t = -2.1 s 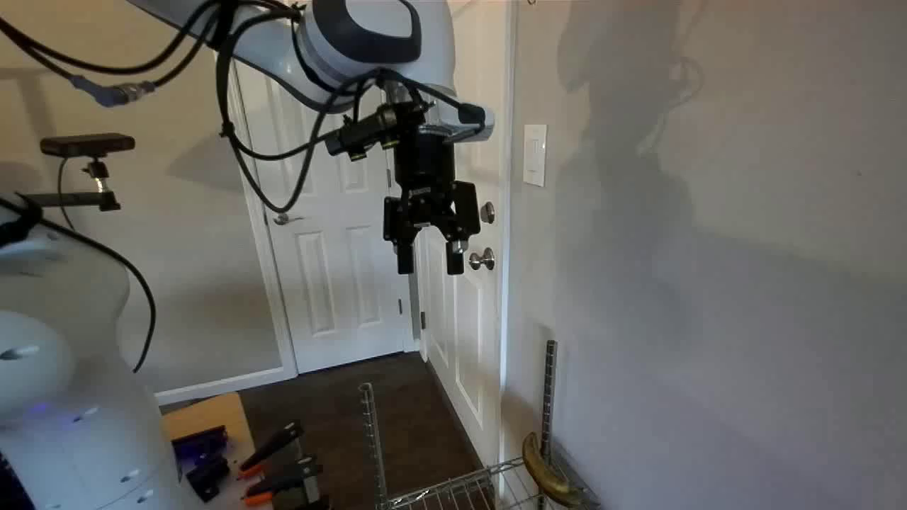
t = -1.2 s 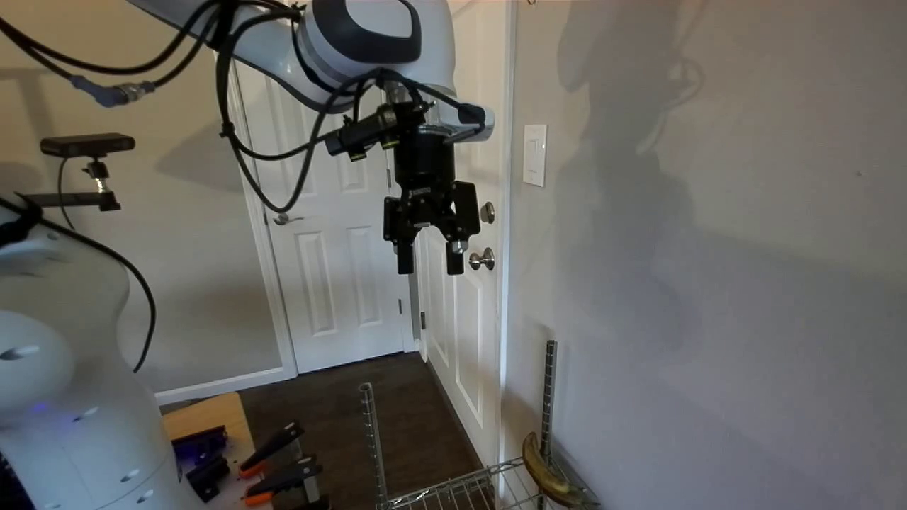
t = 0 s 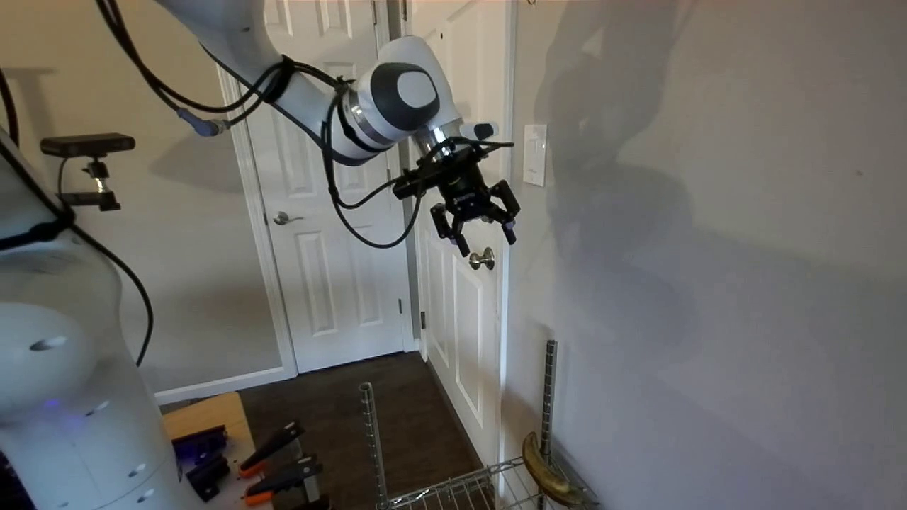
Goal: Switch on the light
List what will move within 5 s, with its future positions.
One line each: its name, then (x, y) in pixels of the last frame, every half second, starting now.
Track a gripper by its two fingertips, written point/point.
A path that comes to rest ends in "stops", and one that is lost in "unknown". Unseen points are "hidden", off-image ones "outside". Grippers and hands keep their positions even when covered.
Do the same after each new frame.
gripper: (511, 244)/(469, 255) (524, 229)/(487, 236) (529, 220)/(496, 221) (523, 213)/(492, 214) (544, 165)/(516, 165) (527, 188)/(504, 184) (524, 201)/(506, 193) (523, 203)/(506, 195) (525, 189)/(508, 181) (527, 162)/(512, 154) (530, 147)/(516, 141)

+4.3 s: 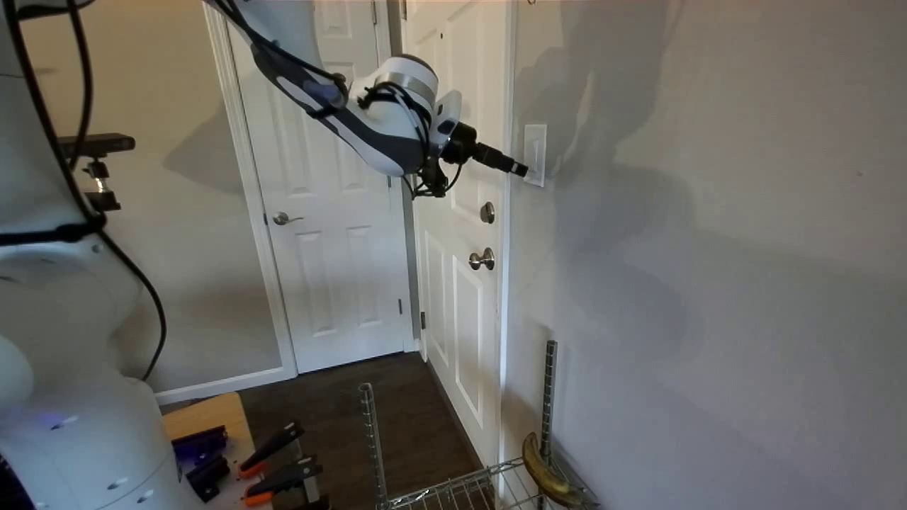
gripper: (526, 171)/(510, 164) (530, 149)/(515, 143) (528, 147)/(514, 141) (534, 147)/(520, 141) (549, 147)/(535, 140) (548, 150)/(533, 143) (542, 163)/(526, 155) (536, 158)/(521, 151) (538, 149)/(524, 143) stops

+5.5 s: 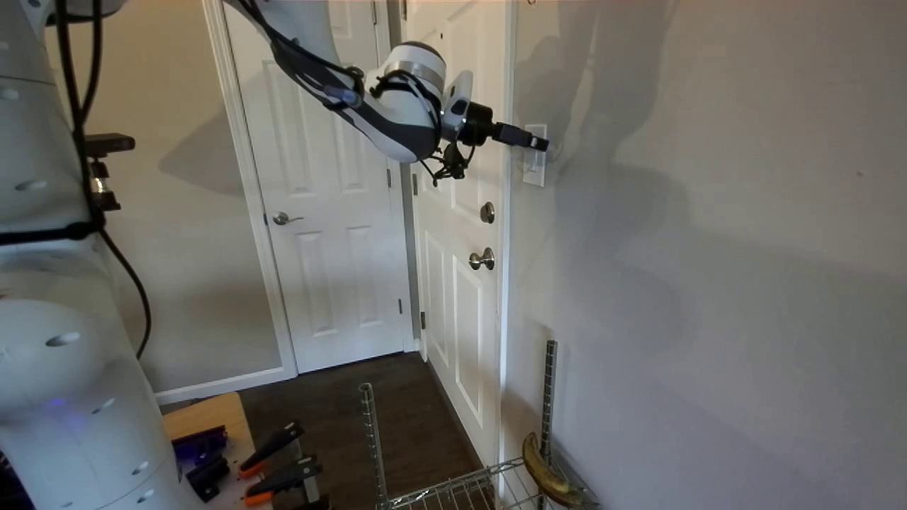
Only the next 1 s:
gripper: (547, 146)/(532, 142) (548, 147)/(533, 142) (531, 158)/(519, 151)

